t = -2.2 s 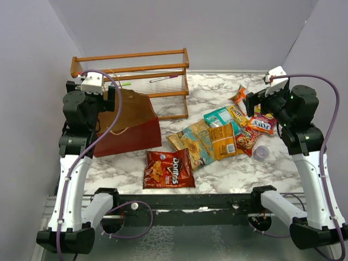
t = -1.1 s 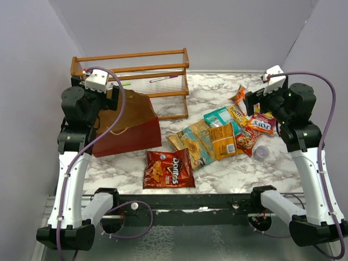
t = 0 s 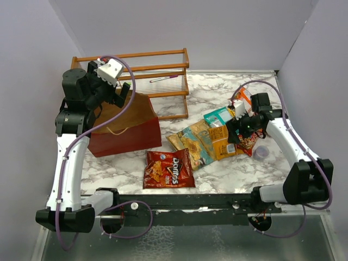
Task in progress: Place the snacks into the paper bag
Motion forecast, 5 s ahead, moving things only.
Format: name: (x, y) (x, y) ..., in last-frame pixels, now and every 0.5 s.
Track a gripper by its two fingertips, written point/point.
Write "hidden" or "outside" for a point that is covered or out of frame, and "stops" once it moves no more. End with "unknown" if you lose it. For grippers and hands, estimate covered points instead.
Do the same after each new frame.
orange snack bag: (223, 141) (223, 140) (223, 139) (221, 128) (222, 116) (225, 103) (224, 100) (221, 103) (206, 110) (170, 101) (132, 96)
robot's left gripper: (108, 75)/(129, 89) (118, 73)/(137, 87) (147, 75)/(162, 92) (180, 94)/(186, 111) (200, 103)/(204, 121) (199, 104)/(205, 124) (209, 110)/(212, 122) (208, 113)/(208, 114) (198, 98)/(198, 99) (166, 72)/(166, 74) (94, 69)/(95, 70)
robot's right gripper: (229, 141)/(239, 133) (229, 145)/(234, 142) (228, 140)/(228, 139) (229, 126)/(229, 126) (229, 112)/(229, 111) (230, 92)/(231, 91) (230, 92)/(230, 91) (231, 94)/(232, 93) (229, 99)/(240, 89) (235, 94)/(250, 84) (237, 95)/(252, 85)

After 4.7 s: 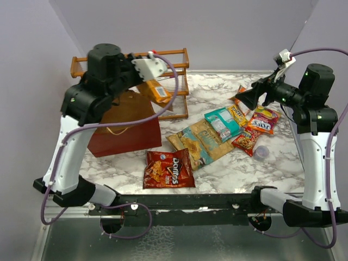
orange snack bag: (154, 91) (117, 99) (120, 98) (120, 99) (119, 104) (117, 110) (117, 113) (122, 110) (122, 107) (128, 114) (129, 118)
robot's left gripper: (135, 65)/(135, 67) (86, 76)/(87, 77) (94, 80)/(95, 81) (95, 84)/(97, 84) (93, 88)/(94, 88) (92, 96)/(93, 97) (92, 99)/(93, 100) (96, 100)/(97, 101) (97, 101)/(98, 101) (110, 110)/(111, 110) (119, 116)/(119, 117)
robot's right gripper: (237, 94)/(252, 84) (237, 95)/(252, 85) (236, 97)/(250, 87) (236, 97)/(250, 87) (235, 100)/(249, 90) (235, 101)/(249, 90) (235, 101)/(248, 91) (234, 102)/(247, 91) (234, 103)/(246, 92) (234, 102)/(248, 92) (234, 117)/(249, 108)

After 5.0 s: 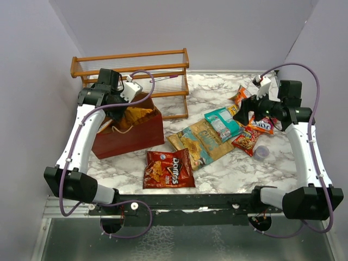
orange snack bag: (129, 118) (129, 120) (125, 120) stops
gold and teal chips bag: (200, 144) (200, 144) (200, 144) (200, 144) (200, 144) (200, 144) (200, 144) (200, 144) (200, 144) (197, 144) (199, 136)
robot's left gripper: (119, 116)/(119, 117) (119, 118)/(120, 119) (116, 116)/(122, 121) (103, 97)/(118, 112) (99, 89)/(117, 102) (101, 90)/(119, 104) (100, 91)/(119, 105) (101, 93)/(119, 107) (103, 92)/(121, 106) (112, 84)/(129, 98) (127, 79)/(142, 96)
robot's right gripper: (234, 117)/(249, 108) (233, 123)/(248, 115) (233, 124)/(249, 116) (234, 126)/(249, 118) (221, 144)/(230, 133) (224, 153)/(233, 143) (223, 148)/(233, 140) (222, 149)/(230, 141) (223, 146)/(227, 142) (222, 145)/(222, 145) (220, 131)/(221, 130)

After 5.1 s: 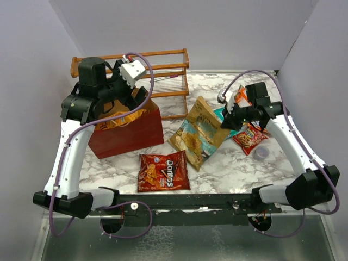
gold and teal chips bag: (200, 133) (202, 127) (206, 123) (203, 129) (205, 131) (205, 133) (205, 128) (197, 105) (186, 68) (146, 61) (125, 79)
robot's left gripper: (134, 80)/(147, 97) (156, 89)/(164, 107) (175, 94)/(179, 113) (180, 91)/(182, 114) (191, 90)/(191, 111) (195, 105)/(193, 113) (194, 107)/(194, 107) (190, 77)/(190, 78) (170, 36)/(170, 36) (113, 22)/(113, 23) (105, 56)/(105, 56)
robot's right gripper: (221, 126)/(221, 125) (217, 120)/(217, 119) (216, 118)/(216, 117) (217, 121)/(217, 120) (219, 124)/(219, 122) (220, 126)/(220, 125) (223, 122)/(225, 115) (232, 116)/(246, 99) (235, 114)/(251, 98) stops

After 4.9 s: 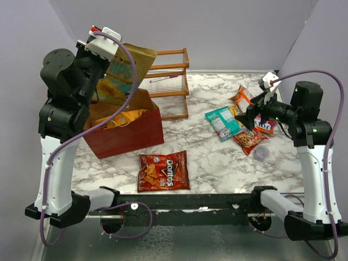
gold and teal chips bag: (124, 75) (126, 90) (124, 111) (121, 120) (118, 124) stops
robot's left gripper: (99, 44)/(99, 44) (108, 76)/(109, 76) (110, 97)/(110, 98) (111, 108)/(112, 109) (113, 109)/(120, 115) (120, 107)/(128, 114) (130, 88)/(142, 104) (175, 98)/(180, 118) (195, 121)/(195, 137) (190, 136)/(189, 150) (182, 152)/(179, 164)
robot's right gripper: (235, 116)/(250, 100) (236, 116)/(251, 100) (236, 116)/(251, 100) (235, 117)/(250, 102) (235, 117)/(249, 102) (234, 119)/(248, 103) (230, 128)/(243, 115) (229, 134)/(242, 122) (232, 129)/(247, 118) (234, 127)/(251, 116) (234, 129)/(250, 118)

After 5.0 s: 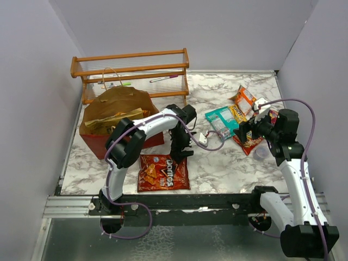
red Doritos bag: (164, 172) (164, 172) (165, 172) (175, 160) (191, 138) (193, 107) (175, 76) (142, 70) (139, 91) (136, 90) (140, 95)
robot's left gripper: (182, 151)/(179, 164) (184, 155)/(182, 163) (186, 159)/(186, 159) (189, 147)/(189, 148) (198, 125)/(198, 126) (199, 89)/(200, 90) (172, 49)/(172, 50) (136, 45)/(137, 45) (134, 65)/(135, 65) (131, 59)/(132, 59) (137, 73)/(137, 73)

